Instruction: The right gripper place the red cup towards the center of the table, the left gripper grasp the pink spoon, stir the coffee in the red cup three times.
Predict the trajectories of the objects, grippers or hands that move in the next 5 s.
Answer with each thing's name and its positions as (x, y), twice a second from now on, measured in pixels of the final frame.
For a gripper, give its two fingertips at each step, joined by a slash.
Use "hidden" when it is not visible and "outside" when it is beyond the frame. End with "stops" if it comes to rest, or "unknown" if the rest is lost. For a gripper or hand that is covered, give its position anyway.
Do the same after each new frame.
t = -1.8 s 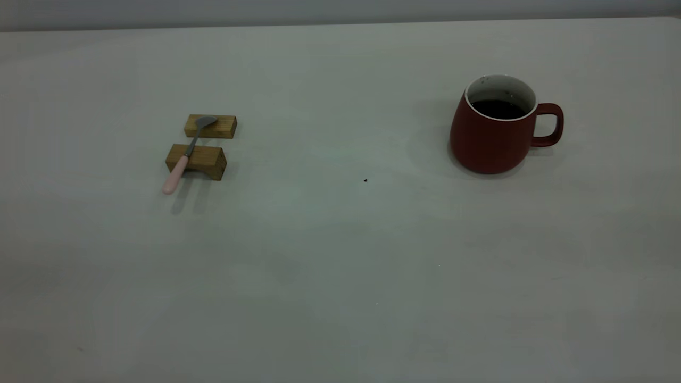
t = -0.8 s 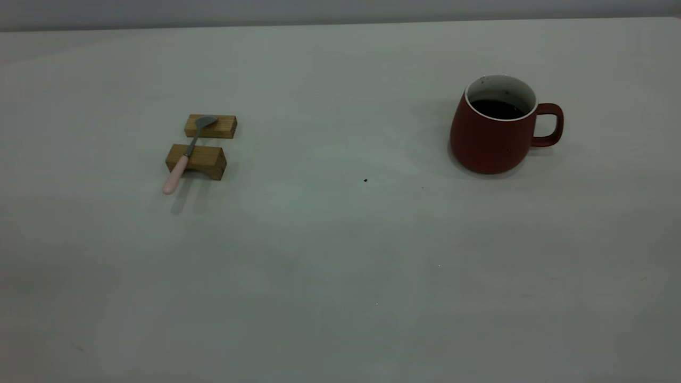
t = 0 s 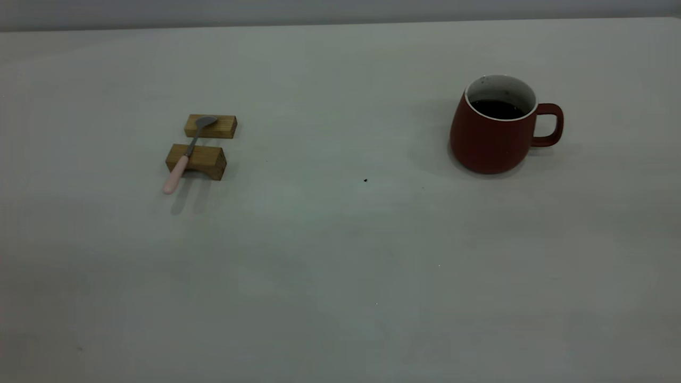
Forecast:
red cup: (500, 126) (500, 126) (500, 126) (500, 126) (489, 124) (435, 124) (371, 126) (346, 128) stops
robot's right gripper: outside outside (612, 79)/(643, 50) (582, 119)/(584, 83) (542, 133)/(545, 100) (476, 143)/(475, 108) (385, 138)/(384, 101) (415, 81)/(429, 60) (578, 59)/(624, 55) outside outside

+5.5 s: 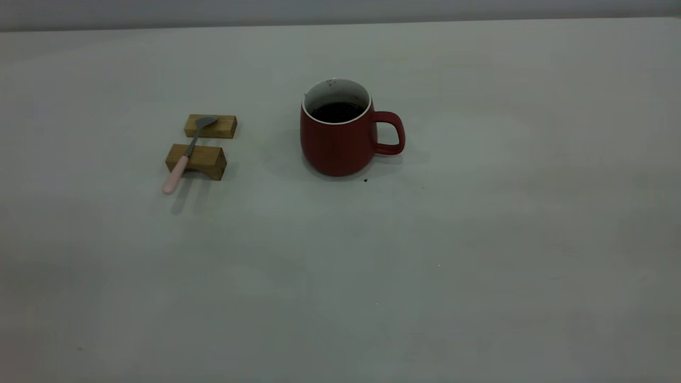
pink-handled spoon: (188, 155) (188, 155) (188, 155) (188, 155) (188, 155) (188, 155) (188, 155) (188, 155) (205, 132) (241, 85) (277, 37)
robot's left gripper: outside outside outside outside outside (81, 135)/(130, 134) (151, 161)/(196, 159) (158, 187)/(202, 185) (180, 189)/(190, 188) (219, 121)/(229, 113) outside

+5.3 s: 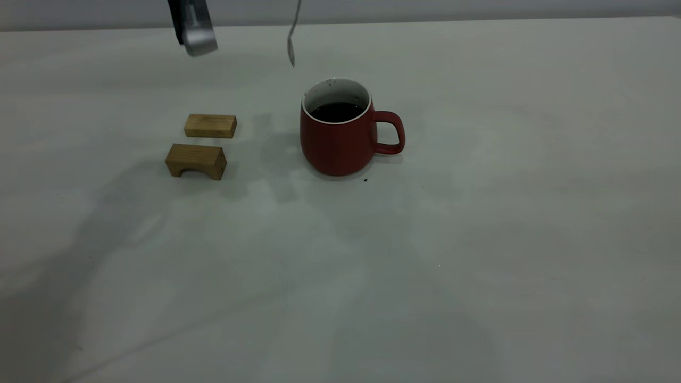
pink-handled spoon: (297, 11) (324, 27) (351, 44) (355, 73) (373, 69) (330, 81) (343, 80) (356, 79) (364, 80) (357, 84) (359, 99)
robot's left gripper: outside (364, 1)/outside (392, 7)/(387, 2) (388, 48)/(383, 43) (409, 46)/(405, 41) (363, 58)/(359, 53) (398, 67)/(395, 63) (368, 65)/(365, 60) (403, 58)/(400, 51) (396, 63)/(394, 56) (370, 85)/(373, 57)

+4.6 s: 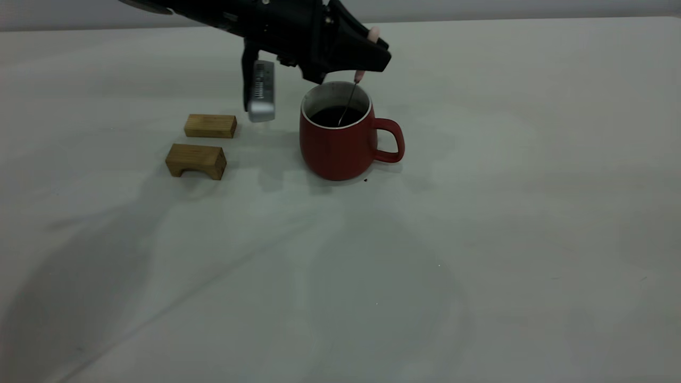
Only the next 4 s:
pink-handled spoon: (355, 85) (360, 102) stops
robot's left gripper: (389, 68)/(387, 60) (355, 79)/(365, 47) (175, 43)/(223, 17) outside outside outside outside outside outside

